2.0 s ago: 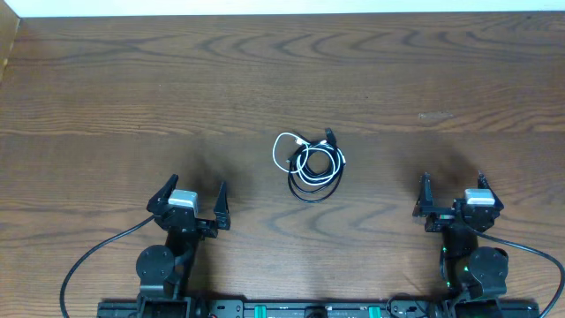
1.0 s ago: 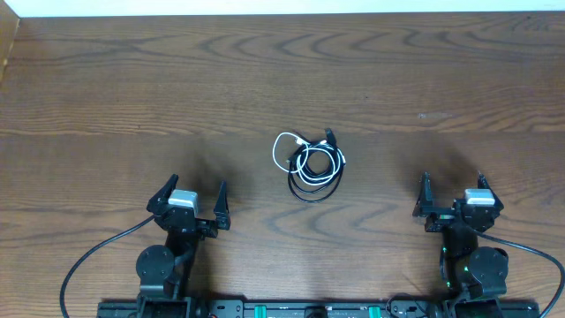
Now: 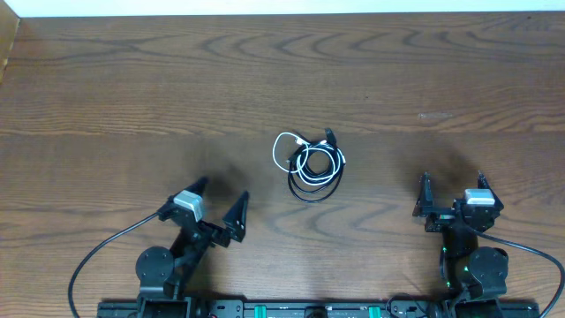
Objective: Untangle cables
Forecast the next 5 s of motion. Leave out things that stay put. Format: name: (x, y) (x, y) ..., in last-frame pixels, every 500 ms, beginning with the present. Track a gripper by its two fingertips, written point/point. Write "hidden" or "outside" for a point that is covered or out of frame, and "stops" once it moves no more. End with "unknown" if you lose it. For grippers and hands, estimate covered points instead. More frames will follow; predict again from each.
robot's left gripper: (208, 179)/(246, 193) (219, 176)/(255, 200) (236, 166)/(267, 173) (221, 200)/(264, 203) (200, 198)/(247, 194) (211, 203)/(256, 194) (252, 201)/(293, 194) (278, 188)/(317, 188) (275, 187)/(314, 188) (276, 189)/(316, 192) (245, 162)/(290, 164)

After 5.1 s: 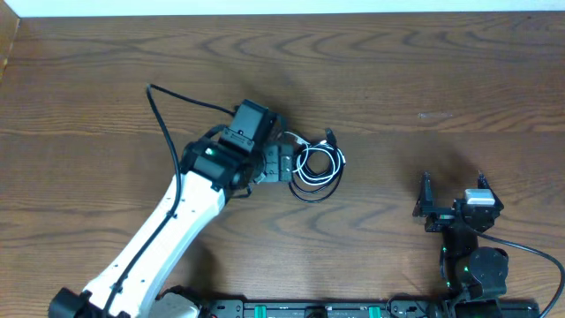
robot's left gripper: (240, 164)/(284, 163) (225, 176)/(266, 167) (243, 169)/(283, 163) (249, 153)/(288, 145) (258, 165)/(292, 157) (252, 161)/(284, 152) (248, 157)/(275, 146) (257, 159)/(283, 150) (255, 159)/(279, 152) (258, 162)/(282, 157) (269, 159)/(271, 158)

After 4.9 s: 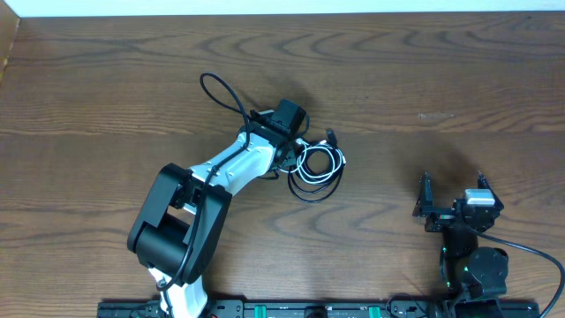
robot's left gripper: (269, 159)/(271, 158) (260, 150)/(282, 144) (274, 148)/(301, 141) (265, 148)/(295, 145) (252, 162)/(296, 158) (256, 168)/(298, 160) (294, 170)/(324, 167) (323, 165)/(353, 165) (322, 164)/(347, 165) (328, 166)/(337, 167) (339, 162)/(340, 162)

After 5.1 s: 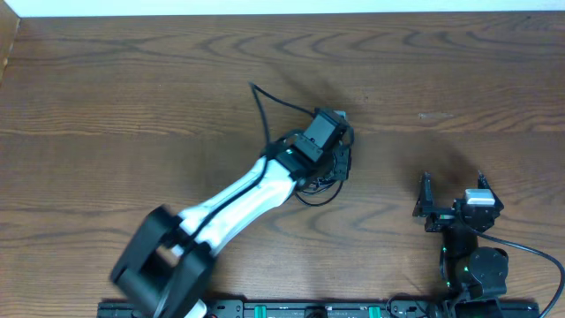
white cable: (316, 162) (323, 160) (320, 158) (320, 146) (322, 134) stops
robot's left gripper: (342, 158)/(343, 158) (347, 145)/(349, 145) (337, 139)/(339, 139) (309, 142)/(313, 142) (296, 152)/(313, 153) (288, 168)/(327, 172) (289, 170)/(328, 174) (285, 174)/(325, 178) (286, 175)/(326, 179) (314, 177)/(351, 186) (321, 161)/(351, 175)

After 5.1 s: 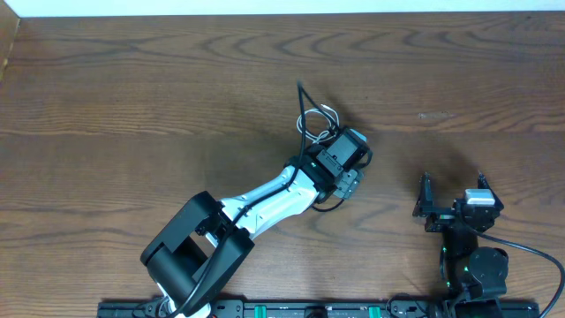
robot's left gripper: (322, 158)/(349, 176) (325, 155)/(343, 175) (324, 156)/(341, 172) (319, 160)/(334, 171) (320, 165)/(335, 176) (326, 169)/(327, 170) (343, 157)/(345, 158) (342, 145)/(371, 165) (339, 145)/(376, 167) (335, 143)/(373, 168) (328, 141)/(368, 164)

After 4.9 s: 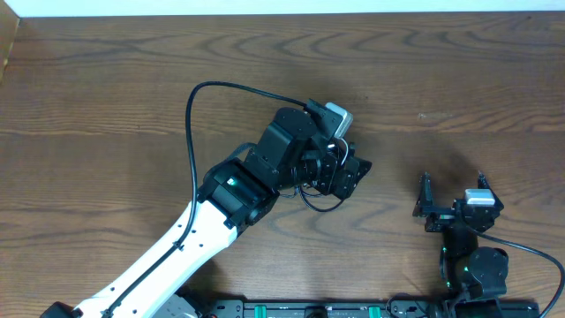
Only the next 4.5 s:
robot's left gripper: (329, 142)/(368, 165) (327, 141)/(367, 164) (327, 141)/(367, 164) (327, 141)/(367, 164) (327, 141)/(367, 164) (327, 141)/(367, 164) (315, 137)/(358, 152) (289, 136)/(333, 143) (288, 139)/(332, 145) (286, 143)/(330, 149)

